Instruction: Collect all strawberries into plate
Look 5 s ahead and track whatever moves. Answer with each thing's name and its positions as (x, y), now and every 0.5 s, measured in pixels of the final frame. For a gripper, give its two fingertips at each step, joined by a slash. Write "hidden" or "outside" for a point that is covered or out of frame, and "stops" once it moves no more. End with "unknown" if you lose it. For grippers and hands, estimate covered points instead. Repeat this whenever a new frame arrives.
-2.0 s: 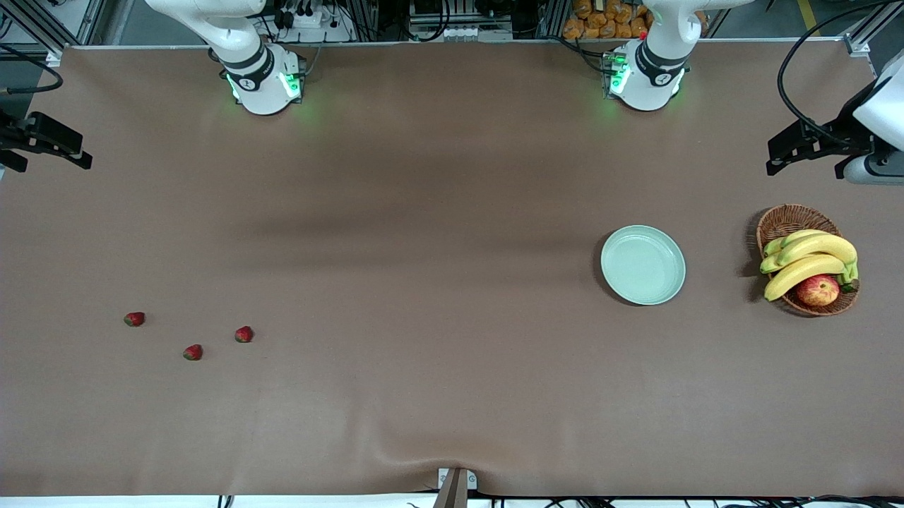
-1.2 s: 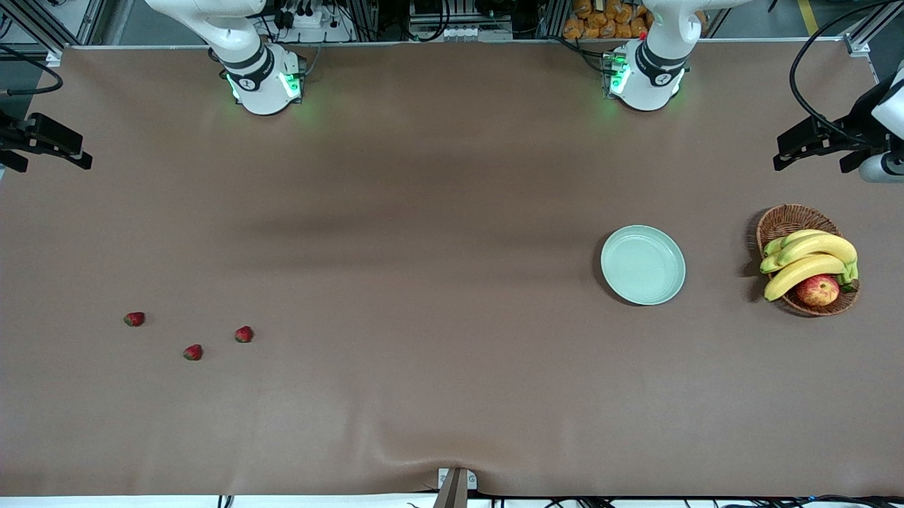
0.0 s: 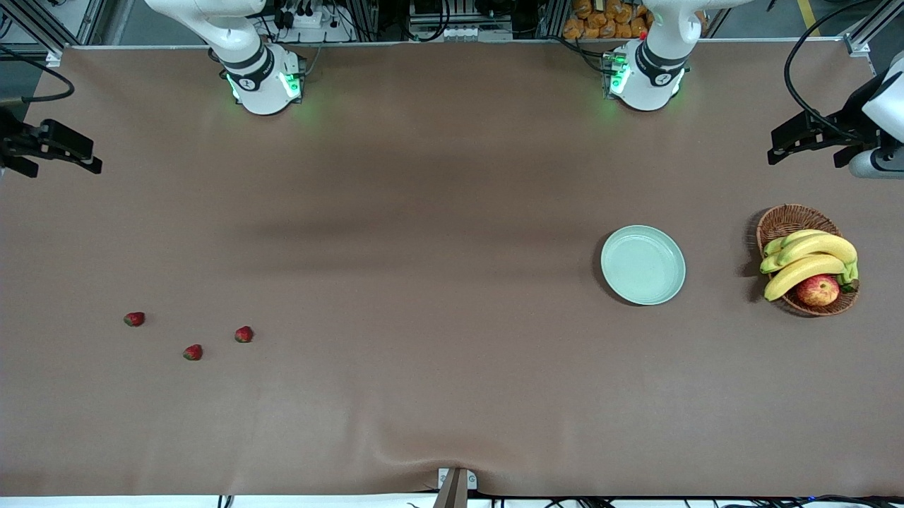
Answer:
robot's left gripper: (771, 160)/(832, 162) (770, 161)/(831, 163) (765, 164)/(826, 167) (760, 168)/(820, 170) stops
robot's right gripper: (40, 172)/(99, 168) (53, 181)/(112, 176) (70, 197)/(127, 190) (146, 275)/(195, 267) (181, 323)/(223, 320) (200, 334)/(236, 341) (219, 334)/(255, 344) (228, 332)/(257, 340) (241, 333)/(253, 336) (292, 330)/(305, 331) (381, 300)/(394, 298)

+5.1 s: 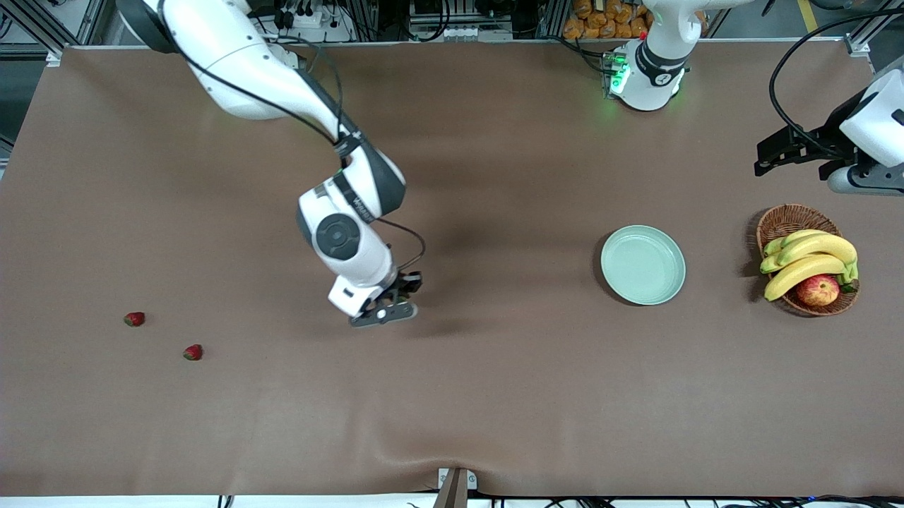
robot's left gripper: (758, 172)/(818, 175) (758, 172)/(818, 175) (740, 181)/(797, 185) (680, 210)/(734, 214) (625, 232)/(675, 232) (513, 261)/(557, 259) (457, 281)/(497, 278) (442, 284)/(479, 280) (443, 281)/(475, 278) (452, 282)/(468, 281) (471, 304)/(484, 303)
robot's right gripper: (394, 296)/(407, 293) (428, 280)/(441, 277) (448, 270)/(460, 267) (453, 278)/(467, 275) (422, 300)/(460, 294) (353, 328)/(394, 323) (295, 351)/(337, 347) (245, 343)/(291, 341) (205, 338)/(251, 337) (145, 327)/(189, 332) (157, 335)/(194, 344)

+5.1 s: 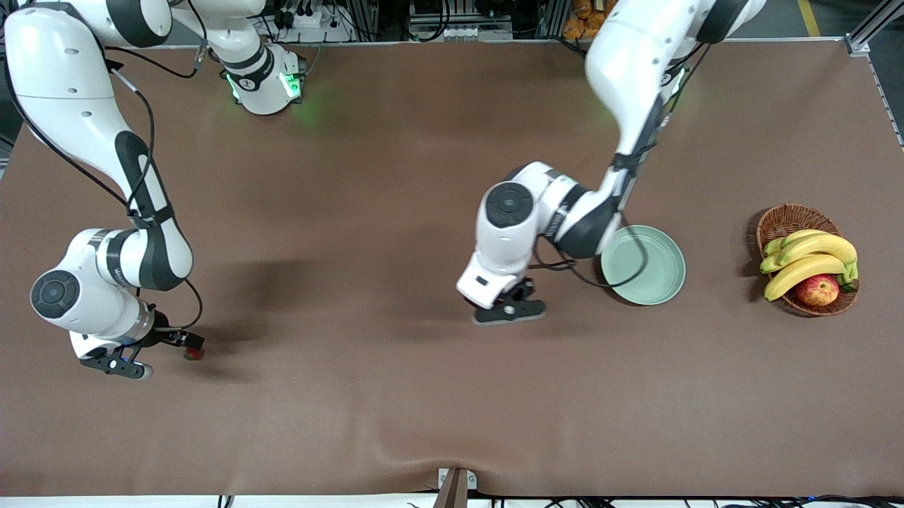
robot's left gripper: (490, 310)/(504, 308) (597, 299)/(613, 298) (631, 286)/(646, 286) (628, 277)/(642, 277) (635, 277)/(653, 277) (648, 280)/(694, 280) (656, 279)/(708, 279) (638, 273)/(689, 274) (638, 273)/(689, 274) (616, 268)/(666, 271) (581, 271)/(627, 274)
robot's right gripper: (161, 336)/(197, 346) (175, 346)/(203, 353) (186, 351)/(197, 354) (203, 358)/(216, 360) (263, 347)/(277, 346) (329, 327)/(343, 326) (374, 310)/(387, 308) (387, 304)/(400, 302) (419, 297)/(432, 294) (449, 288)/(460, 284) (428, 305)/(463, 293)

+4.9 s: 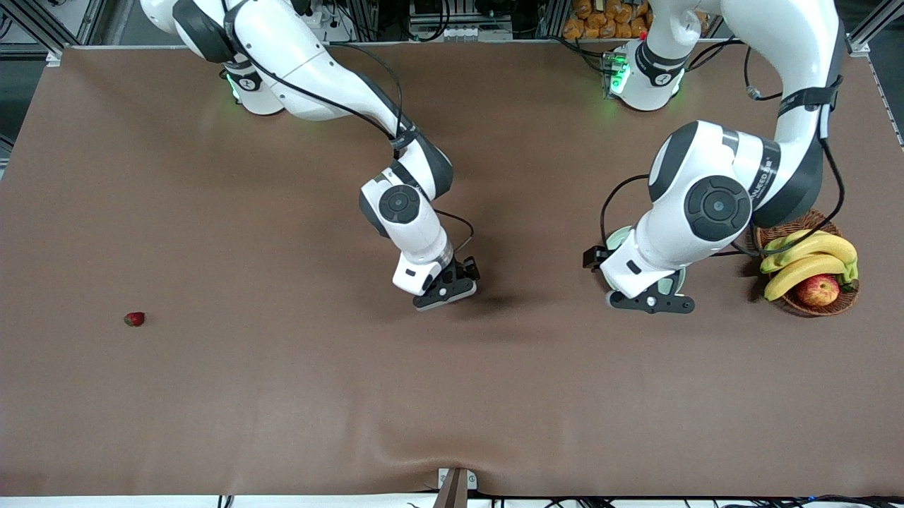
robot's left gripper: (593, 269)/(640, 272) (511, 287)/(553, 282) (444, 289)/(485, 290) (440, 289)/(476, 294) (442, 290)/(475, 295) (450, 293)/(462, 295) (457, 295)/(469, 296) (542, 301)/(556, 300) (608, 286)/(623, 286) (635, 273)/(648, 273) (640, 275)/(666, 275)
robot's right gripper: (440, 298)/(470, 288) (340, 337)/(381, 335) (173, 360)/(207, 374) (81, 332)/(110, 355) (110, 310)/(135, 333) (116, 307)/(146, 323) (118, 309)/(147, 324) (129, 314)/(141, 319) (134, 329)/(146, 333) (203, 356)/(216, 358) (295, 355)/(309, 353)

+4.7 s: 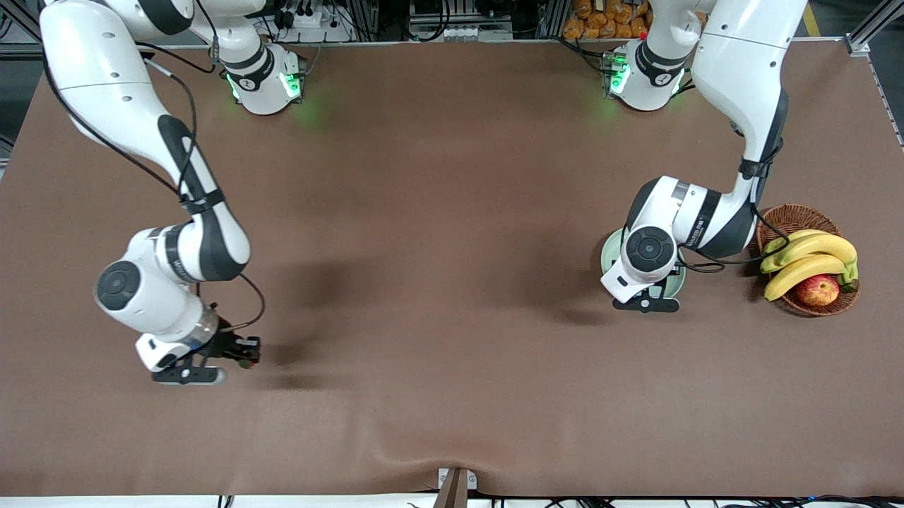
red strawberry: hidden hidden hidden (442, 319) (455, 334) (458, 337) (459, 337) (459, 337) (459, 337) (484, 337) (516, 336)
robot's left gripper: (637, 272)/(650, 272) (644, 280)/(683, 282) (579, 275)/(620, 272) (511, 265)/(548, 254) (474, 282)/(509, 268) (454, 323)/(488, 315) (451, 332)/(479, 338) (444, 330)/(469, 341) (443, 330)/(465, 340) (448, 333)/(460, 339) (471, 352)/(484, 357)
robot's right gripper: (240, 358)/(253, 358) (339, 350)/(352, 346) (415, 318)/(427, 310) (429, 314)/(445, 302) (381, 337)/(416, 316) (292, 349)/(334, 334) (213, 328)/(261, 319) (137, 272)/(190, 269) (84, 203)/(137, 200) (51, 165)/(108, 161) (40, 171)/(97, 170)

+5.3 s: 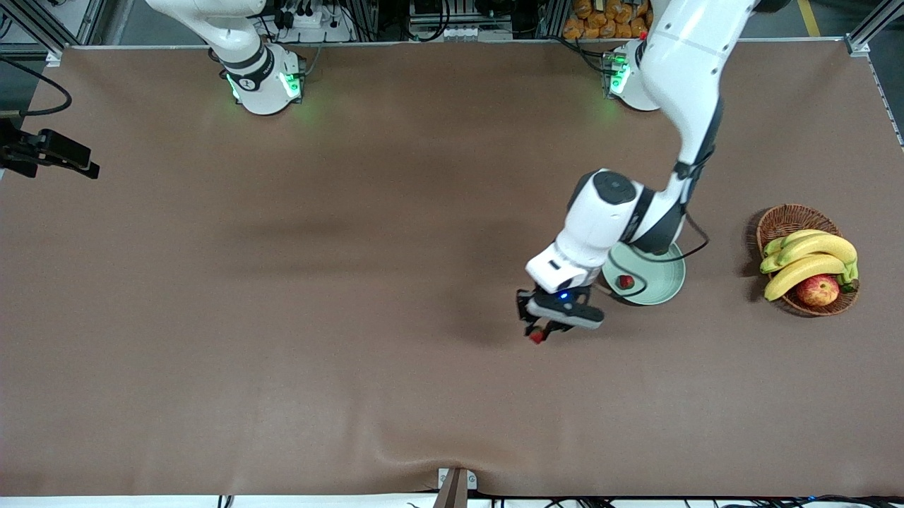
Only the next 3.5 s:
red strawberry: (537, 336) (589, 299) hidden (651, 289) stops
robot's left gripper: (530, 333)/(544, 336) (617, 284)/(631, 289) (662, 271)/(675, 277) (653, 271)/(686, 286) (720, 232)/(776, 252) (773, 216)/(834, 232) (784, 199)/(847, 200) (791, 185)/(853, 183)

